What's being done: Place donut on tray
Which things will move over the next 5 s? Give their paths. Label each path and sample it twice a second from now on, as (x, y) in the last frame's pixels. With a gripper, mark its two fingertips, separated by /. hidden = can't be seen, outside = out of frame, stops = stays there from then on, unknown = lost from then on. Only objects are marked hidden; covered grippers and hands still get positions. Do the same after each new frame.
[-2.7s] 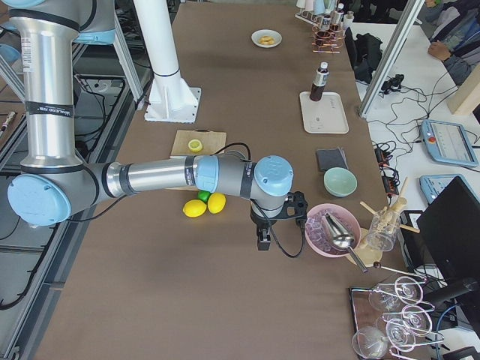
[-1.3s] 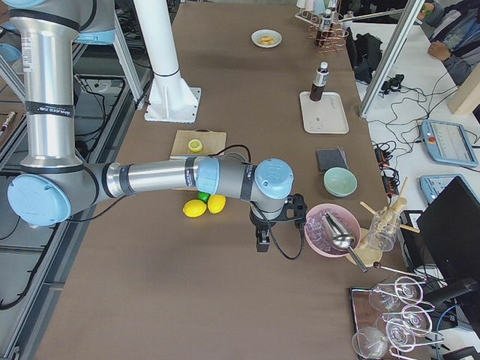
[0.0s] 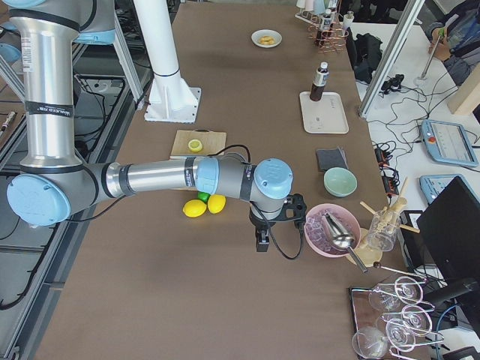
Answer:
reacher stick with green handle: (434, 49) (430, 56) (425, 62) stops
robot's left gripper: outside outside outside (269, 4)/(268, 10) (271, 18)/(269, 23) (268, 24)/(267, 30) (267, 27)/(266, 32) (266, 29)/(265, 33) (266, 32)/(265, 35) (267, 34)/(267, 35) (271, 33)/(271, 33)
robot's right gripper: (258, 218)/(260, 245) (259, 216)/(261, 243) (259, 211)/(261, 239) (257, 210)/(258, 237) (256, 209)/(257, 236) (255, 208)/(256, 236) (255, 208)/(256, 235) (255, 208)/(256, 235) (255, 207)/(256, 234) (257, 201)/(258, 228) (263, 177)/(263, 202)

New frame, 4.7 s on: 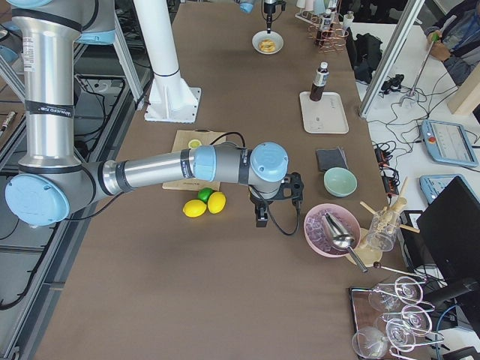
white plate with donut: (268, 43) (271, 46) (271, 59) (264, 78) (258, 89) (256, 91) (255, 92) (255, 91) (255, 90) (258, 91) (274, 99)
robot's left gripper: (268, 34)/(268, 35) (272, 34)/(272, 34) (269, 51)/(269, 51) (259, 69)/(259, 69) (250, 76)/(250, 77) (247, 80)/(247, 80) (246, 79)/(246, 79) (246, 78)/(246, 79) (246, 78)/(246, 78) (250, 73)/(252, 75) (258, 50)/(260, 56)
robot's right gripper: (258, 195)/(259, 222) (266, 170)/(266, 195) (271, 145)/(268, 166) (262, 118)/(257, 138) (255, 96)/(247, 114) (251, 94)/(243, 111) (247, 94)/(240, 111) (245, 100)/(241, 107) (242, 100)/(241, 101) (241, 99)/(241, 100) (255, 106)/(254, 107)

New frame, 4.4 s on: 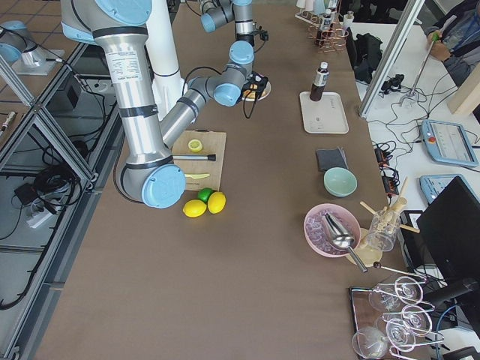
white plate with donut: (254, 89) (270, 97) (287, 105) (302, 109) (317, 114) (322, 116) (324, 117) stops
robot's left gripper: (249, 76)/(250, 77) (256, 55)/(259, 61) (265, 34)/(264, 40) (269, 9)/(268, 15) outside/(267, 2) outside outside stops
robot's right gripper: (240, 99)/(240, 100) (250, 104)/(250, 105) (270, 111)/(269, 112) (290, 115)/(289, 116) (303, 119)/(302, 120) (307, 122)/(306, 122) (307, 123)/(306, 123) (309, 121)/(309, 121) (311, 119)/(307, 122) (311, 106)/(300, 116) (302, 106)/(292, 119)

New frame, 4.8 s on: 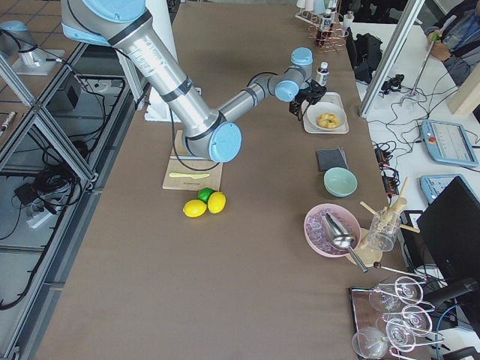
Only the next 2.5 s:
robot's right gripper: (308, 103)/(297, 115) (295, 116)/(287, 132) (291, 153)/(286, 173) (277, 192)/(277, 217) (261, 220)/(263, 248) (256, 226)/(258, 256)

